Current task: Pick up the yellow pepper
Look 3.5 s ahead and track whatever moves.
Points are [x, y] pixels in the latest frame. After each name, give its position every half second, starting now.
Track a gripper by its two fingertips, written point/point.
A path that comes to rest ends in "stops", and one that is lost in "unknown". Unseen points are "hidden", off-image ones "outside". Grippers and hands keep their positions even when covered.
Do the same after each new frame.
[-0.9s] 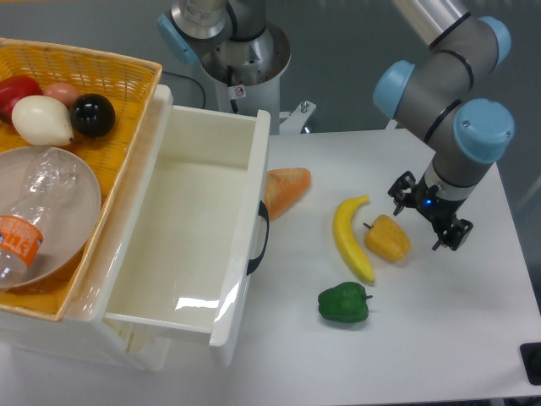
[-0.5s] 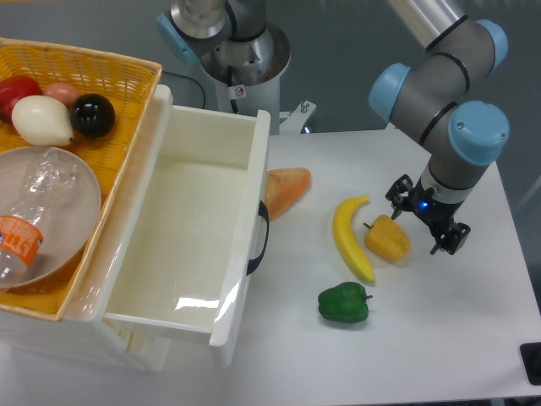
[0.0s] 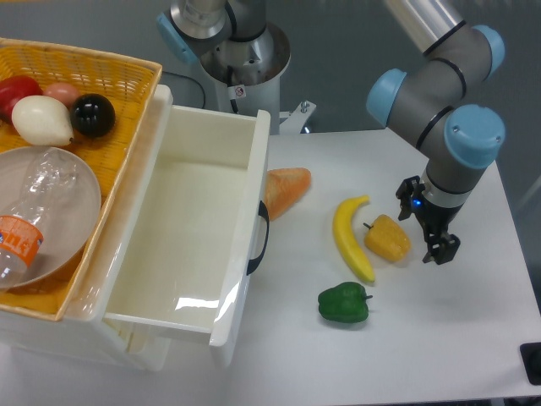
yellow bell pepper: [387, 239] [387, 239] [387, 239] [387, 238] [388, 238] [389, 237] [405, 233] [419, 236]
gripper: [429, 259]/[406, 220] [408, 264]/[405, 224] [390, 261]/[399, 223] [390, 256]/[403, 219] [385, 255]/[398, 219] [390, 251]/[397, 228] [416, 246]/[412, 222] [437, 248]/[423, 226]

